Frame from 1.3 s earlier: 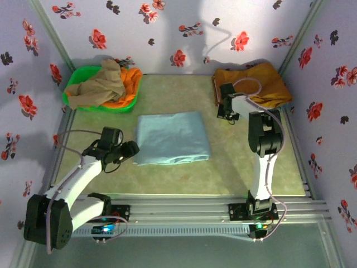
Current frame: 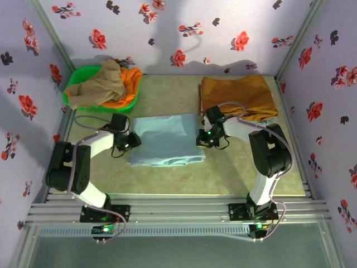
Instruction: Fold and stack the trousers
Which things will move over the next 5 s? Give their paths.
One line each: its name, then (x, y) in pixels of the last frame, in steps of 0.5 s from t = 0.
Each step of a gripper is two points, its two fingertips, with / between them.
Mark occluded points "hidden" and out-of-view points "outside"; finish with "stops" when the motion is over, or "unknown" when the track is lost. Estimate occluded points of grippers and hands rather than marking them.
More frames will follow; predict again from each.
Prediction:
light blue folded trousers: (167, 140) (171, 127) (181, 108) (230, 83) (237, 91) (235, 94) (235, 94) (236, 93) (252, 83) stops
mustard brown folded trousers: (238, 99) (238, 99) (238, 99) (238, 99) (238, 99) (238, 99) (238, 99) (238, 99) (252, 90) stops
folded blue denim jeans: (239, 107) (239, 107) (239, 107) (239, 107) (239, 107) (239, 107) (239, 107) (239, 107) (253, 96) stops
robot's left gripper: (134, 146)/(139, 143) (137, 142)/(138, 141) (144, 109)/(145, 108) (196, 82)/(196, 82) (206, 91)/(207, 90) (191, 106)/(203, 102) (154, 108)/(169, 103) (129, 142)/(143, 135) (129, 143)/(142, 136) (127, 134)/(141, 127) (93, 121)/(114, 113)
robot's right gripper: (198, 145)/(200, 146) (203, 137)/(203, 137) (217, 107)/(217, 107) (264, 84)/(265, 84) (270, 90)/(271, 91) (272, 96)/(279, 103) (219, 100)/(231, 106) (211, 124)/(222, 128) (226, 113)/(236, 117) (225, 111)/(236, 116) (220, 95)/(240, 102)

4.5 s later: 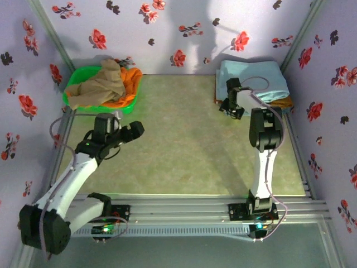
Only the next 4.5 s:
robot's left gripper: (127, 133)/(141, 127) (93, 121)/(113, 113) (96, 137)/(117, 131) (98, 132)/(120, 130) (99, 131)/(119, 130) (92, 125)/(111, 121) stops
robot's right gripper: (225, 111)/(236, 116) (220, 95)/(240, 102) (221, 124)/(242, 123) (226, 119)/(248, 119) (236, 120)/(257, 123) (237, 133)/(256, 134) (243, 120)/(262, 124) stops

